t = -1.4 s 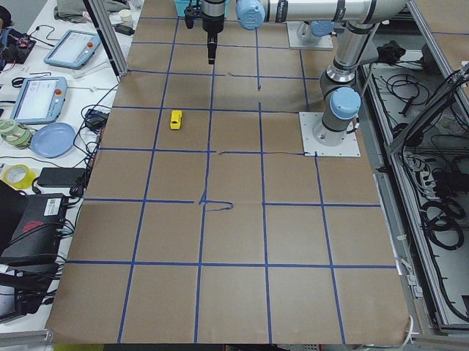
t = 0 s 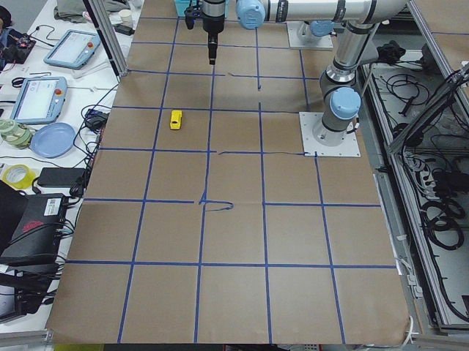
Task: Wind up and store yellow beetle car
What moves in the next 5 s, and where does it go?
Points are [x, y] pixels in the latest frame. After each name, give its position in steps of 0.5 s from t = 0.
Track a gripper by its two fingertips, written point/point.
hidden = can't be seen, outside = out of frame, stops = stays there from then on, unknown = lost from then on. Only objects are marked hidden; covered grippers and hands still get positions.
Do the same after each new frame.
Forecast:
robot's left gripper: [212, 65]/[213, 50] [213, 65]/[213, 50] [213, 66]/[213, 51] [213, 66]/[213, 51] [214, 67]/[214, 53] [207, 84]/[202, 69] [202, 100]/[187, 88] [199, 110]/[181, 103] [189, 116]/[170, 111] [185, 118]/[167, 114] [187, 118]/[169, 115]

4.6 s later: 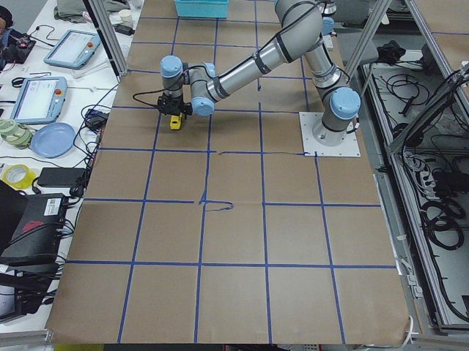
yellow beetle toy car: [176, 119] [176, 119] [175, 118] [174, 114] [177, 110] [180, 105] [182, 102] [181, 107] [179, 114] [178, 121] [177, 129]
robot's left gripper: [186, 118]/[167, 114] [186, 118]/[169, 115] [180, 119]/[171, 117] [179, 111]/[171, 109] [185, 94]/[177, 93] [187, 97]/[179, 95] [187, 100]/[179, 99] [186, 105]/[177, 104] [185, 113]/[176, 111] [183, 120]/[175, 119] [183, 128]/[175, 127]

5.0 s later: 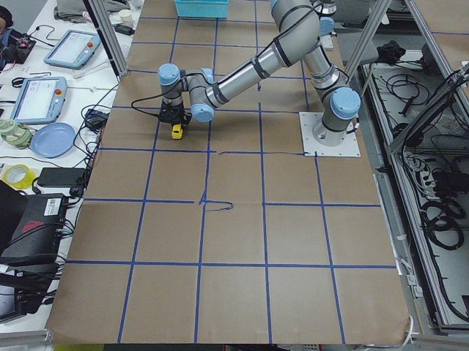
yellow beetle toy car: [177, 129] [178, 128] [179, 128] [181, 122] [188, 95] [195, 68] [199, 51] [200, 49] stops
robot's left gripper: [183, 128]/[175, 127] [183, 136]/[174, 134] [183, 137]/[173, 135] [184, 128]/[166, 124] [183, 111]/[167, 104] [187, 96]/[173, 85] [192, 81]/[183, 67] [197, 72]/[192, 56] [208, 63]/[209, 47] [214, 65]/[216, 49] [216, 65]/[217, 50]
robot's right gripper: outside outside outside outside outside outside outside outside [210, 2]/outside [208, 8]/outside [199, 15]/[210, 9]

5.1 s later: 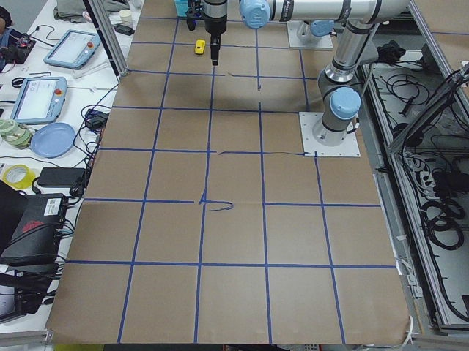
yellow beetle toy car: [200, 47] [200, 47] [200, 47] [200, 47] [200, 47] [200, 43] [201, 36] [202, 29] hidden hidden hidden
robot's right gripper: [196, 17]/[209, 11] [196, 31]/[207, 28] [196, 46]/[207, 43] [194, 47]/[209, 43] [195, 48]/[208, 45] [195, 49]/[204, 47] [195, 48]/[202, 46] [197, 31]/[204, 28] [201, 1]/outside outside outside

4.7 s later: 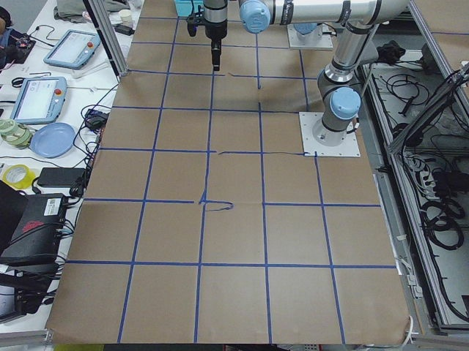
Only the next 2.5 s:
robot's right gripper: outside outside [205, 4]/outside [202, 5]/outside outside outside

